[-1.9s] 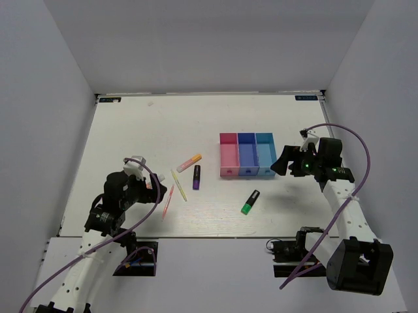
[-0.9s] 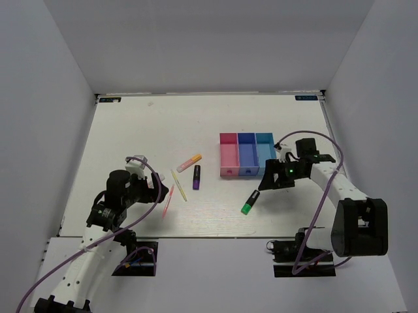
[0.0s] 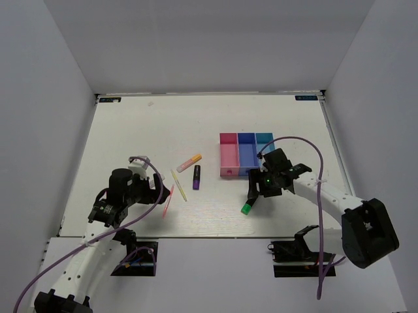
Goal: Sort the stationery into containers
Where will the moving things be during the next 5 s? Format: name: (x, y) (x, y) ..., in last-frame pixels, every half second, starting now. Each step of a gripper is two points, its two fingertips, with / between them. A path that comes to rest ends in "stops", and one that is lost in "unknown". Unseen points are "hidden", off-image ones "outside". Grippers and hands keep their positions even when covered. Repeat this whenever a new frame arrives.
green-capped black highlighter: (250, 202) (252, 204) (252, 204) (251, 203) (251, 203) (251, 203) (251, 203) (256, 207) (258, 176) (264, 150) (268, 147)
robot's right gripper: (249, 197)/(263, 195) (251, 196)/(262, 195) (244, 195)/(256, 193) (240, 195)/(249, 192) (240, 194)/(249, 190) (241, 194)/(249, 190) (245, 192)/(249, 191) (247, 197)/(250, 196) (243, 177)/(247, 175) (258, 135)/(262, 133) (264, 134)/(269, 132)

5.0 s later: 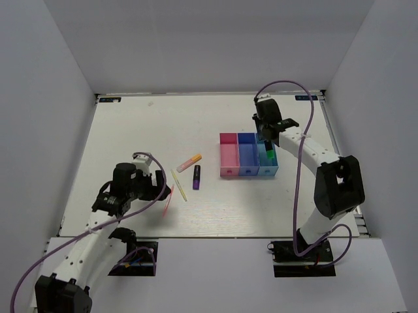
purple-capped black highlighter: (197, 177) (197, 177) (197, 177) (197, 177) hidden hidden (264, 155) (262, 157) stops
robot's left gripper: (153, 188)/(170, 190) (178, 176)/(192, 181) (189, 178)/(204, 183) (195, 178)/(202, 180) (200, 172)/(207, 173) (253, 144)/(259, 144) (263, 150)/(270, 149) (264, 152)/(264, 152) (201, 146)/(208, 149) (182, 159)/(191, 165) (182, 164)/(189, 168)
robot's right gripper: (264, 134)/(269, 132) (266, 136)/(267, 136) (268, 151)/(268, 151) (271, 156)/(271, 156) (273, 156)/(274, 156) (288, 155)/(288, 155) (298, 153)/(299, 153) (296, 154)/(296, 154) (283, 158)/(283, 158) (279, 160)/(281, 159) (279, 160)/(281, 159)

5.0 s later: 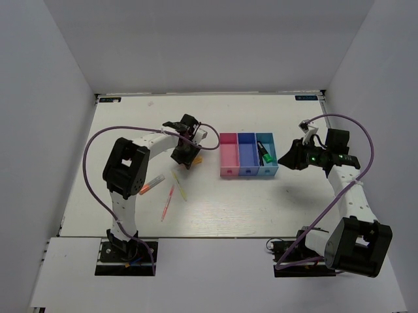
yellow-capped peach highlighter: (190, 162) (206, 154) (223, 145) (246, 146) (251, 154) stops
orange-capped grey highlighter: (152, 185) (152, 185) (152, 185) hidden hidden hidden hidden (151, 185) (162, 175) (193, 159) (232, 150)
robot's left gripper: (182, 164)/(189, 168) (184, 166)/(186, 167) (223, 151)/(225, 151) (250, 152)/(252, 151) (249, 151)/(257, 149) (212, 159)/(223, 161) (147, 182)/(158, 188) (146, 182)/(157, 187) (151, 183)/(155, 185) (210, 152)/(214, 153) (251, 146)/(255, 145)

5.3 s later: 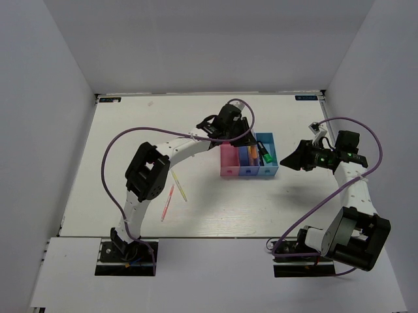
orange-capped grey highlighter: (251, 145) (248, 150) (242, 155) stops
thin yellow pen: (179, 185) (179, 185) (179, 185) (179, 185) (179, 185) (180, 184) (186, 179) (207, 154) (226, 147) (225, 154) (224, 155)
robot's left gripper: (252, 144)/(256, 143) (248, 146)/(254, 145) (201, 165)/(212, 164) (178, 180)/(188, 178) (170, 176)/(179, 174) (173, 178)/(179, 176) (176, 176)/(177, 175) (212, 138)/(212, 137) (226, 137)/(227, 136) (226, 139)/(229, 138) (178, 170)/(193, 171)

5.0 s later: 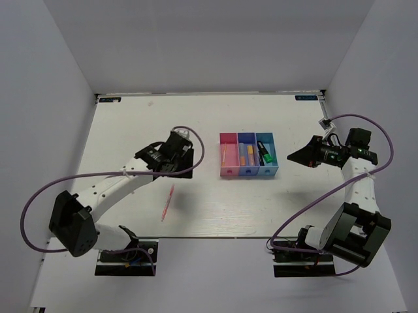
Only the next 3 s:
thin pink pen: (168, 202) (168, 202) (172, 196) (198, 172) (229, 147) (228, 151) (229, 155)
robot's left gripper: (175, 173)/(190, 174) (162, 199)/(171, 201) (170, 200)/(170, 200) (210, 157)/(210, 157) (228, 144)/(234, 144) (233, 142)/(233, 142) (166, 168)/(186, 169)
robot's right gripper: (288, 156)/(288, 156) (288, 157)/(288, 157) (287, 157)/(288, 157) (288, 158)/(288, 158) (288, 158)/(288, 158) (285, 158)/(295, 159) (295, 158)/(313, 160)

